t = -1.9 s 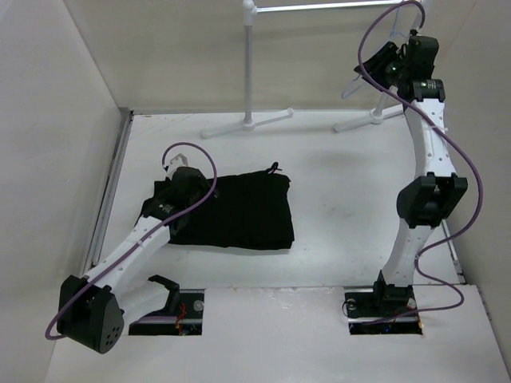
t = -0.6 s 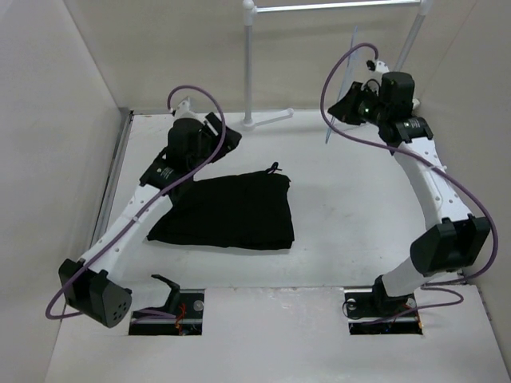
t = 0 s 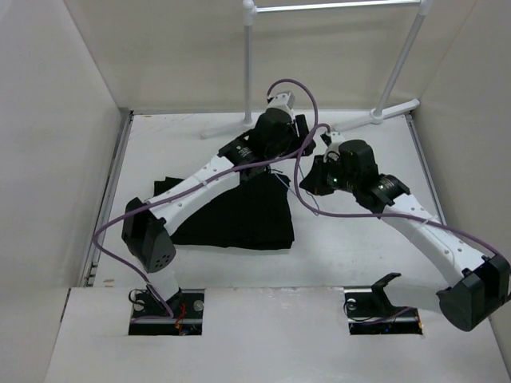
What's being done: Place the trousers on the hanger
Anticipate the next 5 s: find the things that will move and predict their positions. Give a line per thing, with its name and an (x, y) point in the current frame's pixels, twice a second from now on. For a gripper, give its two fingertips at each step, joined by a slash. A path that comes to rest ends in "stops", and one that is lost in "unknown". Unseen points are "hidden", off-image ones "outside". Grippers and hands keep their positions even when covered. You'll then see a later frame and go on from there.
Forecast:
light blue wire hanger: (294, 171) (297, 171) (297, 170) (298, 172) (299, 174) (299, 173) (301, 198) (297, 216) (290, 214) (285, 210) (266, 202)
black trousers: (223, 211) (223, 211) (223, 211) (223, 211) (223, 211) (223, 211) (223, 211) (223, 211) (223, 211) (225, 210) (237, 208)
robot's left gripper: (298, 145)/(314, 143) (294, 145)/(312, 145) (287, 149)/(304, 147) (289, 141)/(301, 140) (294, 141)/(306, 141) (296, 141)/(299, 141) (293, 162)/(295, 161) (280, 193)/(282, 192) (277, 181)/(279, 180) (269, 188)/(271, 187) (253, 183)/(255, 182)
robot's right gripper: (300, 183)/(300, 183) (307, 181)/(307, 181) (310, 179)/(310, 179) (312, 180)/(312, 180) (309, 184)/(309, 184) (309, 184)/(313, 184) (320, 181)/(322, 181) (293, 190)/(298, 192) (282, 205)/(294, 210) (284, 212)/(284, 212) (296, 194)/(296, 194)

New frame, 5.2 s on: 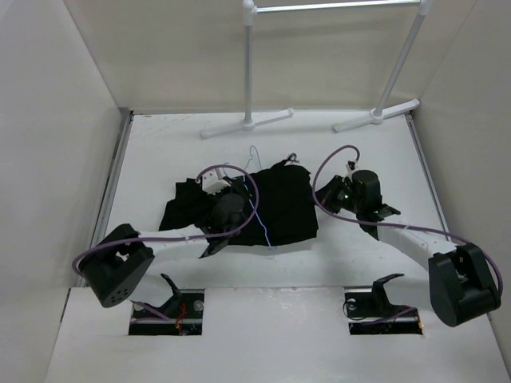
light blue wire hanger: (255, 199) (249, 206) (261, 200) (279, 175) (291, 170) (291, 175) (298, 153) (319, 99) (335, 54) (349, 51) (354, 58)
black trousers: (245, 207) (256, 209) (263, 208) (277, 193) (300, 201) (292, 204) (296, 185) (317, 141) (326, 99) (339, 100) (344, 99)
robot's left gripper: (238, 178)/(240, 177) (236, 184)/(238, 183) (256, 175)/(258, 175) (270, 140)/(272, 140) (289, 144)/(292, 144) (287, 144)/(291, 145) (248, 124)/(285, 121) (197, 148)/(230, 141) (177, 168)/(211, 158) (176, 167)/(210, 156) (180, 170)/(213, 159)
robot's right gripper: (306, 197)/(306, 197) (319, 202)/(319, 202) (317, 190)/(328, 196) (289, 195)/(301, 193) (270, 189)/(280, 187) (269, 185)/(269, 185) (280, 152)/(280, 152) (305, 78)/(305, 78) (320, 43)/(320, 43) (335, 47)/(335, 47) (334, 56)/(341, 69)

